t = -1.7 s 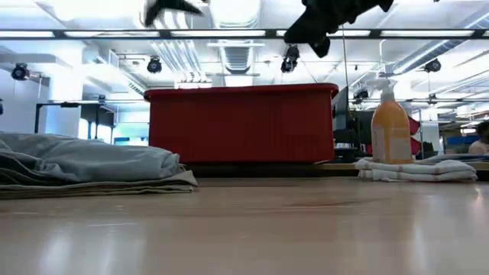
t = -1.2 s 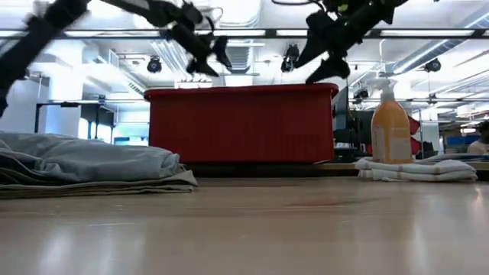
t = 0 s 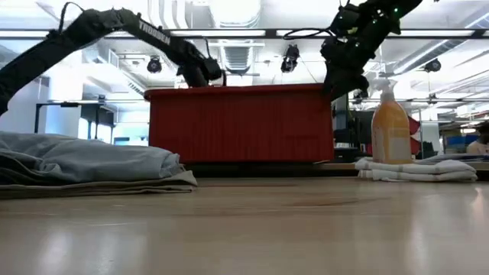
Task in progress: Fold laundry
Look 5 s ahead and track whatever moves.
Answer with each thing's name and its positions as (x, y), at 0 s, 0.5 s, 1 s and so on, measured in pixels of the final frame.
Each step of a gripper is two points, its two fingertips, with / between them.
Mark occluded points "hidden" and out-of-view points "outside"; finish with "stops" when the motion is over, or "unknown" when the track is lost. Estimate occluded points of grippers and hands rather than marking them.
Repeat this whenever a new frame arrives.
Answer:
red plastic bin: (241, 124) (219, 116) (192, 118) (184, 123) stops
white cloth: hidden hidden hidden hidden hidden hidden hidden hidden hidden (185, 61) (209, 89)
left gripper: (208, 108)/(220, 105) (188, 94)/(194, 93) (174, 90)/(185, 88) (177, 102)/(197, 97) (188, 119)/(206, 114) (191, 121)/(203, 117) (193, 121)/(199, 119) (182, 104)/(187, 103) outside outside outside
right gripper: (322, 92)/(327, 102) (319, 83)/(323, 89) (311, 70)/(313, 74) (304, 71)/(308, 77) (298, 69)/(308, 81) (296, 69)/(307, 80) stops

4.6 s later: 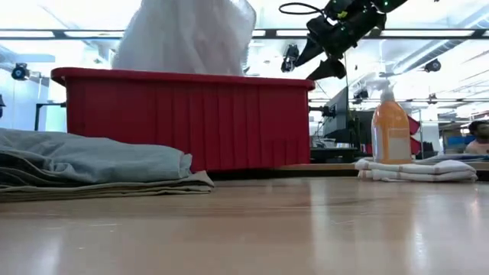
white cloth: (185, 61) (214, 96) (244, 131) (257, 148) (258, 152) (259, 156) (259, 157) (271, 158) (292, 158) stops
left gripper: outside outside (162, 78)/(168, 73) (164, 68)/(174, 60) (167, 50)/(183, 39) (170, 33)/(192, 17) (150, 49)/(172, 43) (153, 64)/(171, 65) (177, 53)/(181, 51) outside (72, 12)/(123, 5)
right gripper: (295, 67)/(306, 79) (295, 67)/(306, 79) (295, 67)/(306, 79) (291, 63)/(302, 76) (285, 56)/(296, 73) (279, 49)/(290, 69) (274, 44)/(284, 66) (274, 46)/(282, 66) (271, 41)/(274, 59) (254, 21)/(248, 38) (203, 58)/(207, 62)

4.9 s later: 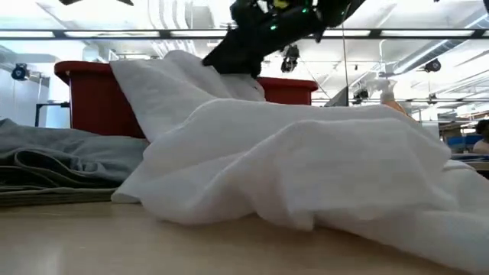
red plastic bin: (187, 120) (186, 121) (186, 121) (196, 122) (205, 124) (222, 127) (239, 129) (246, 131) stops
white cloth: (292, 158) (292, 154) (321, 139) (334, 147) (348, 154) (352, 152) (357, 150) stops
stack of folded grey clothes: (99, 166) (99, 166) (99, 166) (99, 166) (99, 166) (99, 166) (99, 166) (99, 166) (104, 166) (110, 168) (118, 166)
left gripper: (69, 5)/(133, 5) (83, 44)/(84, 2) (70, 82)/(84, 60) (88, 95)/(110, 84) (105, 107)/(135, 108) (147, 96)/(172, 94) (188, 86)/(208, 81) (180, 78)/(200, 63) (142, 103)/(167, 89) (104, 145)/(138, 143) (112, 145)/(147, 143)
right gripper: (202, 62)/(206, 66) (206, 40)/(209, 45) (387, 12)/(392, 15) (421, 24)/(428, 27) (455, 37)/(463, 40) (431, 44)/(439, 47) (407, 51)/(415, 54) (383, 56)/(393, 62) (376, 58)/(388, 66) (377, 60)/(392, 68) (407, 65)/(422, 70)

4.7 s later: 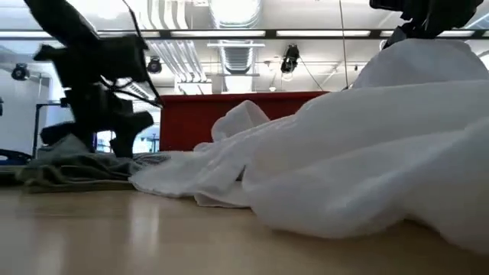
white cloth: (359, 151) (360, 151) (361, 151) (361, 151) (361, 151) (358, 152) (331, 153) (294, 155) (285, 153) (289, 159) (290, 160)
stack of folded grey clothes: (113, 168) (121, 165) (128, 162) (128, 162) (128, 162) (128, 162) (128, 162) hidden hidden (128, 162) (128, 162)
left gripper: (89, 162)/(127, 164) (128, 134)/(161, 129) (167, 105)/(195, 93) (175, 118)/(200, 105) (136, 175)/(163, 164) (125, 185)/(145, 180) (67, 160)/(73, 160) (10, 114)/(15, 114) (2, 99)/(2, 99) outside (187, 108)/(235, 99)
right gripper: (378, 61)/(393, 69) (426, 67)/(441, 71) (474, 73)/(487, 73) (453, 50)/(471, 50) (438, 66)/(454, 66) (443, 67)/(449, 67) (443, 65)/(449, 65) outside outside (344, 82)/(363, 86) (326, 91)/(345, 96)

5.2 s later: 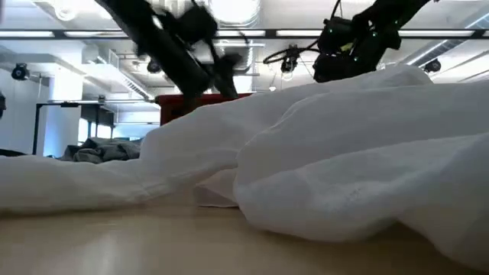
white cloth: (290, 160) (290, 160) (290, 160) (290, 160) (290, 159) (290, 158) (289, 157) (289, 156) (288, 156) (281, 153) (275, 151)
left gripper: (187, 108)/(235, 99) (221, 116)/(252, 109) (247, 121)/(265, 115) (239, 114)/(258, 106) (228, 106)/(250, 82) (218, 97)/(242, 58) (215, 89)/(236, 54) (217, 82)/(230, 62) (218, 75)/(225, 69) (193, 31)/(198, 27) (178, 5)/(182, 3)
right gripper: (317, 95)/(336, 101) (313, 110)/(329, 115) (307, 120)/(319, 125) (292, 108)/(297, 112) (263, 91)/(267, 95) (233, 73)/(237, 78) (230, 62)/(232, 69) (244, 56)/(244, 65) (258, 49)/(255, 61) (264, 58)/(262, 73) (290, 69)/(300, 84)

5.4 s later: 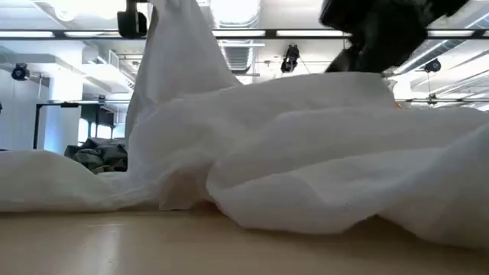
white cloth: (270, 150) (272, 150) (274, 149) (273, 149) (278, 143) (292, 131) (303, 134) (306, 148) (304, 154) (300, 156) (298, 157)
left gripper: (174, 0)/(179, 0) (173, 0)/(178, 0) (173, 0)/(177, 0) (176, 4)/(181, 2) (182, 10)/(187, 7) (184, 12)/(188, 9) (188, 13)/(192, 10) (189, 6)/(193, 4) (169, 13)/(174, 12) (137, 33)/(144, 31) (120, 44)/(128, 42)
right gripper: (322, 78)/(348, 90) (374, 81)/(398, 95) (400, 86)/(423, 98) (393, 95)/(410, 101) (393, 99)/(401, 102) outside outside outside outside outside outside

